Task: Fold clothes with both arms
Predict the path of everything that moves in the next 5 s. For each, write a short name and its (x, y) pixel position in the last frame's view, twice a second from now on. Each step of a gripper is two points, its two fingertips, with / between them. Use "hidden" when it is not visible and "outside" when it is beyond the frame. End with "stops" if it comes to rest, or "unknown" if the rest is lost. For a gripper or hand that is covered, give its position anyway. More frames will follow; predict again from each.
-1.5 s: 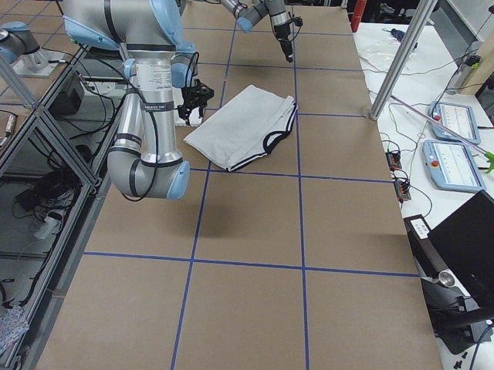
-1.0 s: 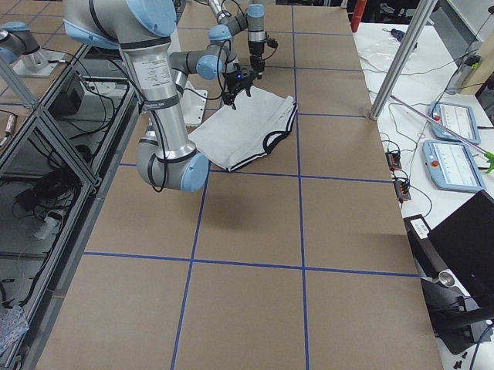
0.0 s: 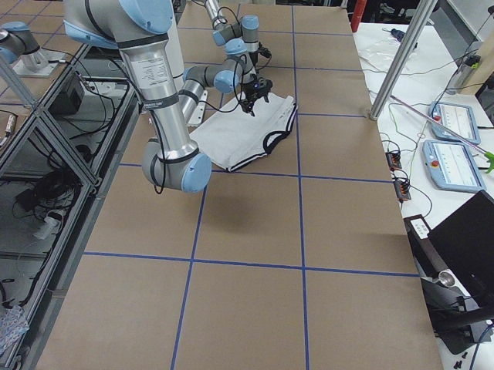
white shirt with black trim: (244, 128) (244, 128) (244, 128) (251, 124) (265, 115) (280, 107) stops
robot's left gripper: (249, 85)/(253, 88) (246, 87)/(250, 90) (247, 88)/(249, 89) (252, 86)/(253, 86) (278, 78)/(278, 78) (311, 75)/(311, 75) (325, 76)/(325, 76) (319, 68)/(323, 70) (313, 64)/(316, 66) (309, 66)/(313, 68) (308, 68)/(311, 70)
robot's right gripper: (267, 103)/(254, 116) (269, 105)/(256, 117) (270, 106)/(257, 118) (271, 106)/(258, 119) (271, 107)/(258, 119) (271, 107)/(258, 120) (273, 109)/(261, 121) (272, 107)/(263, 121) (258, 108)/(257, 121) (250, 104)/(253, 115) (244, 101)/(249, 110)

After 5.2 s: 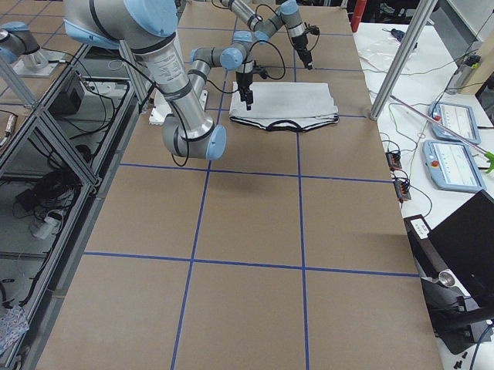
robot's right gripper: (243, 102)/(249, 110) (243, 106)/(249, 113) (244, 106)/(250, 113) (242, 108)/(248, 115) (241, 110)/(247, 118) (240, 113)/(246, 120) (240, 123)/(246, 130) (239, 125)/(246, 132) (246, 114)/(253, 122) (249, 108)/(255, 115) (246, 110)/(252, 117)

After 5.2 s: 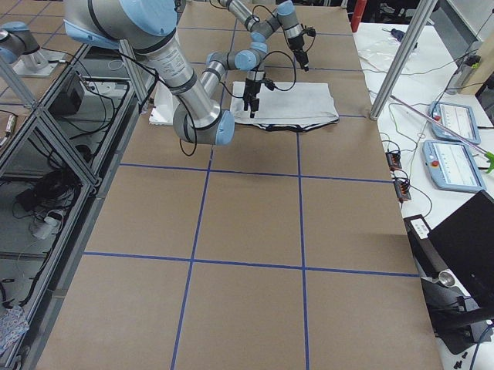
robot's right gripper: (245, 112)/(251, 118) (245, 117)/(251, 124) (247, 126)/(254, 134) (258, 117)/(265, 125) (281, 112)/(287, 121) (295, 118)/(301, 126) (306, 116)/(311, 125) (289, 102)/(287, 114) (272, 100)/(263, 112) (254, 102)/(244, 114) (246, 108)/(235, 119)

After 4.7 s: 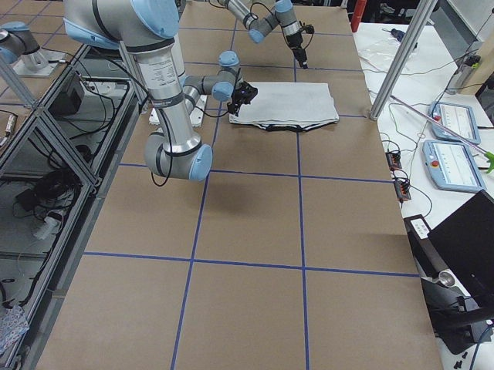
robot's left gripper: (303, 68)/(306, 70) (303, 68)/(306, 70) (302, 67)/(305, 69) (301, 67)/(305, 68) (301, 67)/(305, 68) (301, 67)/(305, 68) (301, 66)/(305, 68) (300, 66)/(303, 67) (280, 71)/(286, 72) (251, 79)/(257, 82) (236, 79)/(245, 84)
robot's right gripper: (249, 105)/(238, 116) (245, 111)/(234, 122) (244, 113)/(233, 124) (244, 115)/(232, 125) (242, 116)/(234, 124) (239, 118)/(238, 118) (241, 113)/(241, 114) (243, 109)/(243, 110) (240, 111)/(239, 112) stops

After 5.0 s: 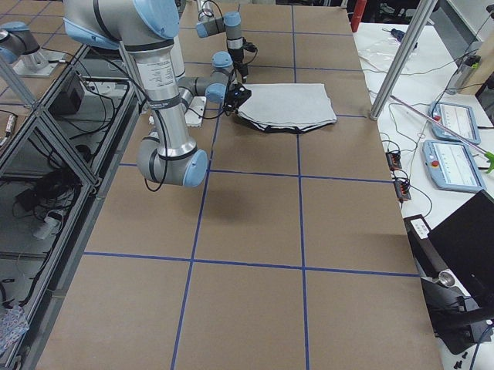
white shirt with black trim: (283, 106) (283, 106) (283, 106) (282, 106) (280, 107) (278, 107) (284, 105) (290, 103) (293, 105) (296, 107) (296, 108)
robot's left gripper: (236, 80)/(244, 84) (230, 82)/(238, 87) (228, 85)/(234, 88) (231, 86)/(232, 86) (227, 80)/(228, 80) (244, 71)/(244, 71) (268, 61)/(268, 61) (280, 62)/(280, 62) (293, 70)/(293, 70) (299, 70)/(299, 70) (308, 70)/(310, 70)
robot's right gripper: (238, 112)/(237, 113) (238, 113)/(237, 113) (238, 113)/(237, 113) (238, 112)/(237, 113) (232, 113)/(231, 113) (238, 102)/(237, 102) (273, 98)/(272, 98) (297, 98)/(296, 99) (307, 104)/(306, 105) (312, 108)/(311, 109) (319, 109)/(313, 114)

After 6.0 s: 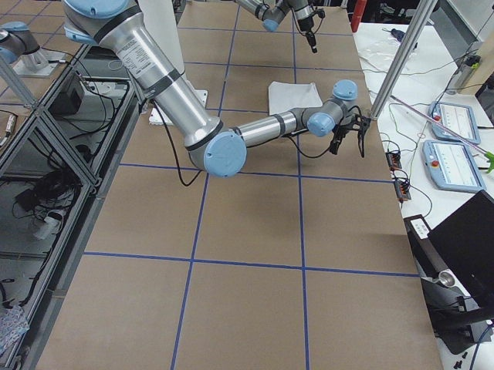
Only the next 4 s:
robot's left gripper: (315, 53)/(316, 54) (311, 27)/(309, 29) (301, 9)/(299, 12) outside/(294, 2) outside outside outside stops
robot's right gripper: (342, 137)/(335, 153) (335, 182)/(335, 203) (298, 197)/(299, 220) (287, 200)/(288, 224) (275, 214)/(277, 238) (271, 217)/(272, 242) (267, 225)/(266, 250) stops

